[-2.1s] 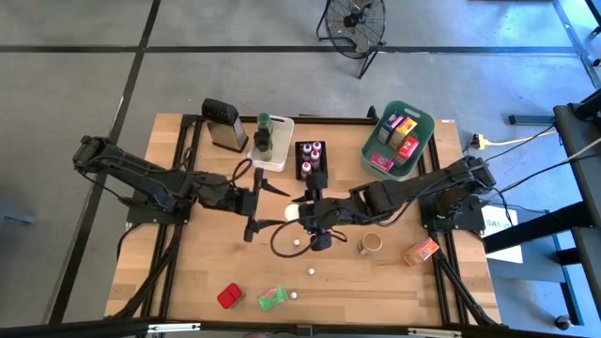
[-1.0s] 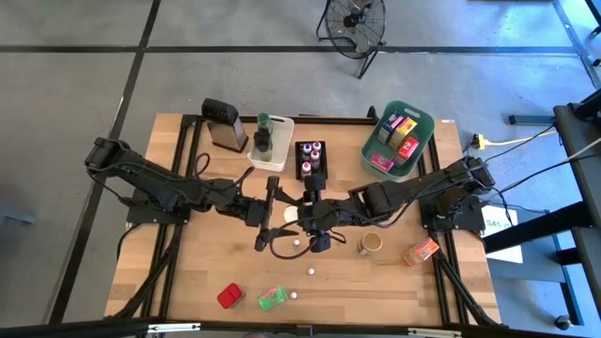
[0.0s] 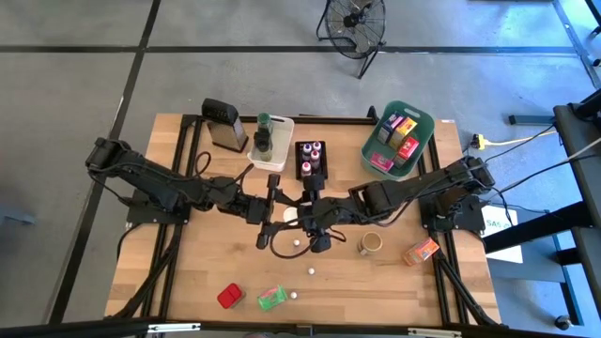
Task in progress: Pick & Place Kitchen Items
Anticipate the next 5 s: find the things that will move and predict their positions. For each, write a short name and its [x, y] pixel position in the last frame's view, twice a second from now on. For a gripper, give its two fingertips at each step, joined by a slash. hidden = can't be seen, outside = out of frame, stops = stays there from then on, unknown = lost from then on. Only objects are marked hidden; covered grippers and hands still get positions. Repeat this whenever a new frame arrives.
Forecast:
white-lidded jar: [292, 216] [286, 214] [265, 166] [258, 146] [264, 145] [270, 144] [275, 144] [275, 147] [275, 150] stops
robot's left gripper: [305, 211]/[301, 227] [298, 208]/[294, 224] [272, 156]/[275, 170] [261, 133]/[266, 145] [269, 126]/[274, 136] [279, 129]/[284, 138] [278, 132]/[283, 140] [276, 135]/[282, 143] [277, 138]/[282, 147] stops
robot's right gripper: [293, 222]/[291, 205] [310, 218]/[310, 196] [328, 212]/[333, 192] [331, 210]/[337, 191] [331, 210]/[337, 191] [331, 210]/[337, 191] [332, 211]/[337, 192] [332, 212]/[337, 193] [332, 212]/[337, 193] [332, 212]/[337, 193] [329, 217]/[334, 197]

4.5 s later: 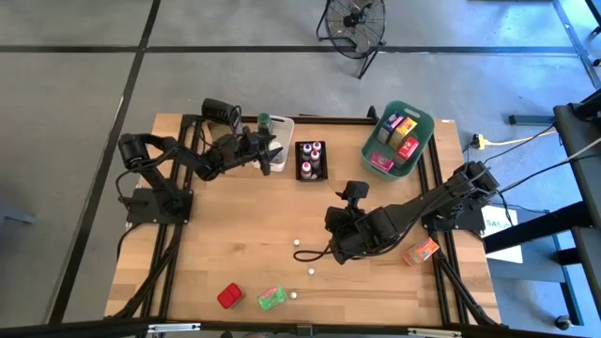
robot's left gripper: [277, 138]/[283, 149] [281, 140]/[284, 152] [278, 159]/[274, 172] [264, 161]/[263, 174] [260, 167]/[260, 179] stops
robot's right gripper: [332, 212]/[337, 193] [329, 218]/[333, 199] [318, 251]/[317, 229] [315, 243]/[314, 223] [302, 247]/[297, 229] [300, 251]/[293, 234] [299, 252]/[291, 237] [300, 254]/[293, 244] [304, 253]/[294, 244] stops

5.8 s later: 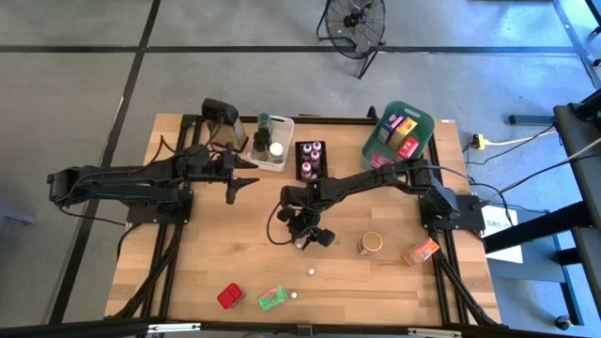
small white-capped bottle: [300, 243] [301, 237] [302, 232] [302, 228] hidden hidden hidden hidden hidden [311, 175] [311, 175]
robot's right gripper: [302, 249]/[293, 244] [302, 250]/[296, 247] [301, 245]/[299, 243] [308, 219]/[307, 215] [317, 183]/[317, 179] [357, 167]/[358, 163] [379, 179]/[380, 175] [338, 176]/[339, 173] [317, 167]/[318, 164] [310, 163]/[312, 160] [312, 166]/[314, 164]

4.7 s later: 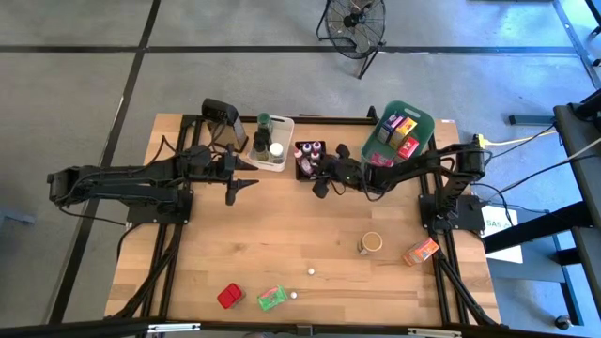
robot's left gripper: [258, 170]/[259, 181] [258, 170]/[259, 181] [259, 170]/[259, 181] [259, 170]/[259, 181] [259, 170]/[259, 181] [259, 170]/[259, 181] [259, 170]/[259, 181] [259, 170]/[259, 181] [259, 170]/[259, 181] [266, 163]/[267, 175] [287, 146]/[289, 156]
robot's right gripper: [311, 164]/[313, 162] [312, 167]/[313, 165] [312, 169]/[314, 166] [305, 171]/[306, 168] [303, 170]/[305, 167] [303, 172]/[306, 167] [304, 172]/[306, 166] [303, 172]/[306, 166] [302, 172]/[305, 166] [300, 178]/[301, 172] [309, 211]/[306, 204]

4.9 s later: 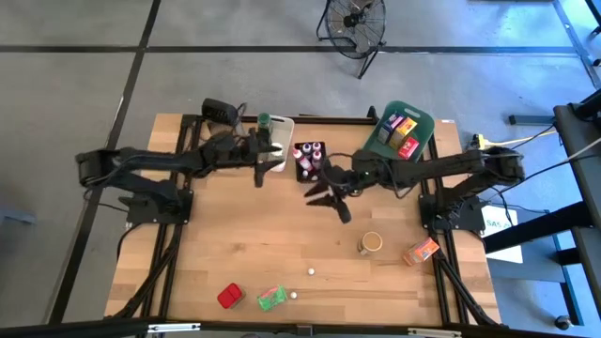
robot's left gripper: [282, 151]/[284, 161] [298, 145]/[300, 154] [295, 145]/[297, 153] [292, 138]/[295, 147] [284, 130]/[287, 140] [285, 135]/[289, 145] [288, 139]/[291, 149] [291, 137]/[294, 147] [295, 141]/[298, 150] [298, 144]/[300, 154] [290, 144]/[293, 155]
robot's right gripper: [306, 204]/[304, 196] [315, 234]/[310, 226] [316, 237]/[311, 229] stops

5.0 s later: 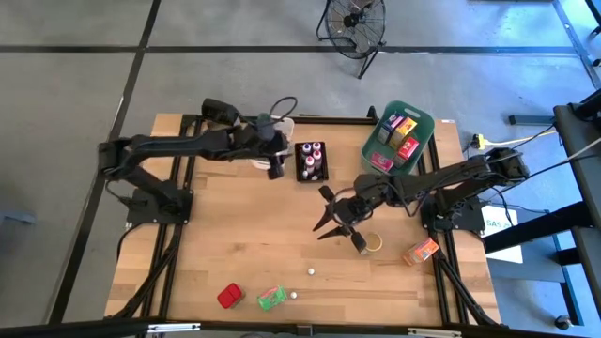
robot's left gripper: [290, 144]/[293, 155] [273, 185]/[273, 197] [271, 198]/[271, 210] stops
robot's right gripper: [318, 240]/[313, 232] [320, 255]/[316, 245] [320, 258]/[315, 241] [341, 241]/[346, 224] [365, 241]/[377, 224] [370, 243]/[381, 226] [367, 246]/[378, 229] [363, 248]/[375, 227] [375, 255]/[386, 233] [382, 263]/[394, 240] [377, 260]/[386, 238]

